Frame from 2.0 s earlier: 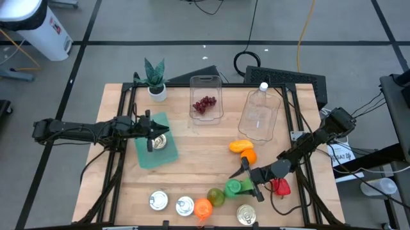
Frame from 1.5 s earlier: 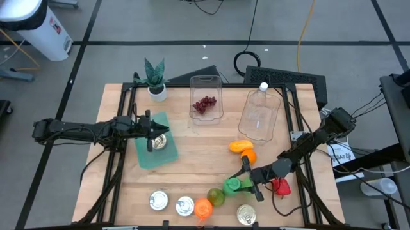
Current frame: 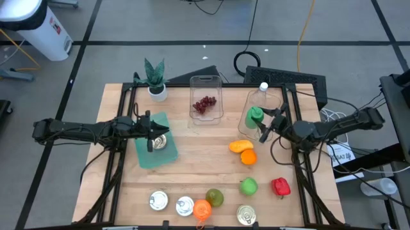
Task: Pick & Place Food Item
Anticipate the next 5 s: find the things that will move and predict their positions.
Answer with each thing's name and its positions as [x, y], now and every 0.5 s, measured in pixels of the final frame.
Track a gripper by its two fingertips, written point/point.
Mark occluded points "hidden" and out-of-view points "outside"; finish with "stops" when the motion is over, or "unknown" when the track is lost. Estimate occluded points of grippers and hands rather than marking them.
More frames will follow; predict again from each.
orange fruit: [249, 157] [249, 157] [249, 157] [249, 157] [249, 157] [249, 157] [249, 157] [249, 157] [250, 162] [251, 168] hidden
robot's right gripper: [252, 116]/[258, 108] [252, 118]/[257, 111] [251, 119]/[257, 111] [250, 116]/[258, 104] [238, 150]/[239, 135] [231, 157]/[230, 143] [233, 154]/[233, 141] [236, 153]/[236, 140] [232, 156]/[232, 145] [224, 155]/[223, 150] [240, 175]/[237, 166]

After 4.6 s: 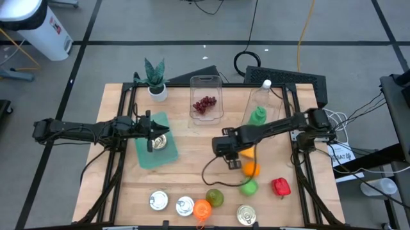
red bell pepper: [280, 187] [280, 187] [280, 187] [280, 187] hidden hidden hidden [259, 181] [261, 176] [255, 165] [232, 135]
orange fruit: [251, 169] hidden hidden [249, 168] [249, 168] [249, 169] [249, 169] [248, 167] [248, 160] stops
robot's right gripper: [227, 155]/[226, 150] [242, 177]/[238, 166] [258, 173]/[260, 159] [271, 187]/[281, 177] [277, 193]/[288, 185] [280, 189]/[289, 179] [275, 188]/[277, 175] [269, 185]/[269, 173] [265, 179]/[266, 169] [261, 177]/[261, 165] [235, 142]/[236, 130]

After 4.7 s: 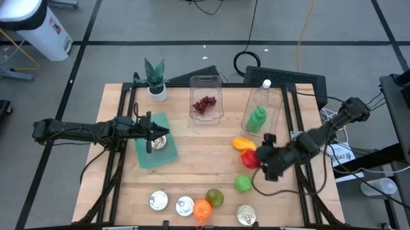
red bell pepper: [250, 159] [220, 119] [209, 97] [207, 106] [210, 112] stops
robot's left gripper: [169, 130]/[170, 132] [169, 130]/[170, 132] [169, 130]/[170, 132] [169, 130]/[170, 132] [169, 130]/[170, 132] [169, 130]/[170, 132] [169, 128]/[170, 130] [169, 127]/[169, 129] [169, 131]/[169, 133] [164, 164]/[163, 166] [153, 207]/[152, 209]
robot's right gripper: [254, 164]/[254, 152] [222, 125]/[224, 114] [209, 104]/[213, 95] [208, 108]/[213, 96] [222, 99]/[223, 90] [258, 124]/[258, 123] [256, 137]/[256, 137] [255, 133]/[255, 133] [251, 132]/[251, 132] [253, 131]/[253, 131] [254, 130]/[254, 130]

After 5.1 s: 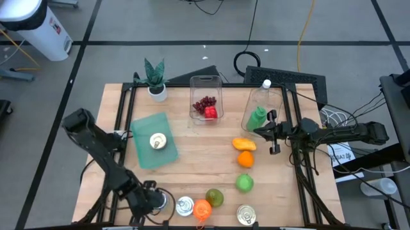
silver-lidded can: [158, 201] [163, 199] [175, 189] [189, 164] [194, 149] [194, 150] [193, 151] [193, 151] [193, 151] [198, 147] [202, 143]
robot's left gripper: [154, 211]/[153, 214] [158, 209]/[157, 211] [174, 193]/[173, 195] [187, 172]/[187, 174] [196, 153]/[196, 155] [190, 153]/[189, 155] [183, 150]/[183, 152] [185, 153]/[185, 155] [187, 156]/[186, 158] [190, 156]/[190, 158] [199, 150]/[198, 152]
robot's right gripper: [255, 130]/[255, 130] [255, 130]/[254, 130] [253, 131]/[253, 131] [251, 133]/[251, 132] [248, 135]/[248, 134] [247, 135]/[247, 135] [233, 134]/[233, 133] [215, 138]/[214, 137] [213, 142]/[213, 141] [217, 144]/[217, 143] [219, 145]/[219, 144]

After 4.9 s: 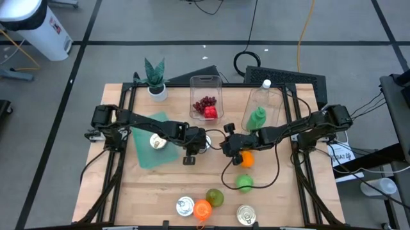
robot's left gripper: [199, 150]/[199, 152] [190, 155]/[189, 157] [174, 149]/[173, 152] [174, 152]/[173, 155] [174, 152]/[173, 155] [174, 154]/[173, 156] [177, 147]/[177, 149] [186, 143]/[186, 151] [196, 139]/[195, 154] [201, 136]/[199, 151] [202, 139]/[201, 147]
robot's right gripper: [219, 145]/[219, 144] [215, 144]/[215, 143] [211, 144]/[209, 139] [209, 150]/[206, 144] [208, 149]/[205, 145] [211, 149]/[210, 149] [208, 148]/[208, 148] [207, 146]/[207, 146] [205, 146]/[205, 146] [202, 145]/[202, 145] [202, 144]/[202, 144]

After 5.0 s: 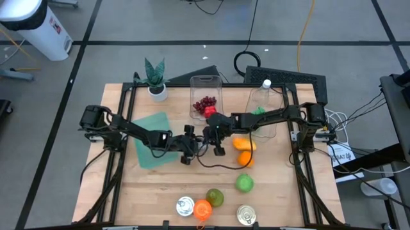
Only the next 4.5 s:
silver-lidded can: [199, 142] [191, 140] [166, 129] [156, 134] stops
robot's left gripper: [202, 139]/[201, 147] [196, 137]/[196, 144] [162, 126]/[164, 132] [154, 132]/[156, 137] [154, 134]/[155, 139] [155, 132]/[157, 137] [154, 132]/[156, 137] [154, 132]/[155, 137] [156, 134]/[157, 145] [154, 134]/[156, 146]
robot's right gripper: [202, 144]/[202, 144] [204, 144]/[203, 137] [227, 136]/[227, 129] [238, 132]/[238, 131] [238, 134]/[238, 134] stops

